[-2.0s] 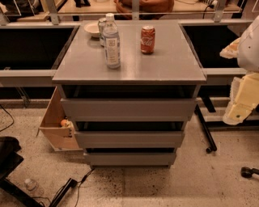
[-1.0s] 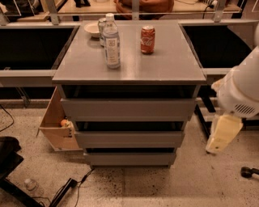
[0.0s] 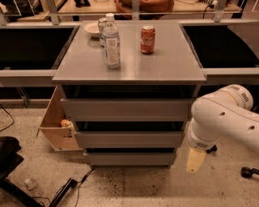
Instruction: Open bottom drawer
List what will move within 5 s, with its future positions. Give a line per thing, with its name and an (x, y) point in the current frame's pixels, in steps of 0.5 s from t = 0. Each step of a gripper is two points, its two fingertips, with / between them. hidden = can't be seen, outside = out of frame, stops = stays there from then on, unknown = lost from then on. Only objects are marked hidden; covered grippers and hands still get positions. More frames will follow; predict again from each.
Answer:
robot gripper: (190, 106)/(191, 171) (187, 113)/(188, 173) (177, 134)/(180, 179) (177, 137)/(178, 179) (176, 141)/(177, 180) (169, 148)/(172, 185) (163, 152)/(167, 187) (158, 151)/(162, 183) (157, 150)/(158, 179) (156, 152)/(157, 174) (157, 155)/(158, 170)

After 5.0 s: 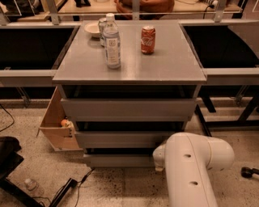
grey drawer: (130, 158) (130, 159) (130, 161) (130, 161) (130, 163) (130, 164) (131, 165) stops
robot gripper: (157, 155)/(158, 170) (157, 157)/(159, 169) (158, 160)/(160, 168) (159, 160)/(161, 168) (159, 163)/(161, 170) (162, 166)/(163, 173) (163, 167)/(165, 175) (165, 170)/(166, 178) (165, 170)/(166, 178) (165, 170)/(166, 179) (165, 168)/(166, 184)

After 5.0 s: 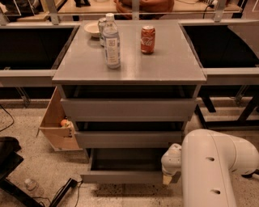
grey drawer: (131, 167) (131, 167) (131, 167) (131, 171) (131, 176) (131, 179) (131, 181) (131, 183) (131, 184) stops
robot gripper: (165, 168)/(166, 184) (164, 167)/(165, 192) (165, 171)/(166, 198) (166, 180)/(167, 201) (168, 190)/(169, 203) (170, 197)/(172, 205) (173, 201)/(175, 205) (173, 202)/(175, 205) (174, 204)/(176, 205) stops

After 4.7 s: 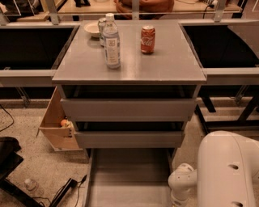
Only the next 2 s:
robot gripper: (175, 205)/(177, 205) (175, 203)/(177, 205) (175, 199)/(177, 205) (175, 194)/(178, 205) (175, 190)/(178, 205)

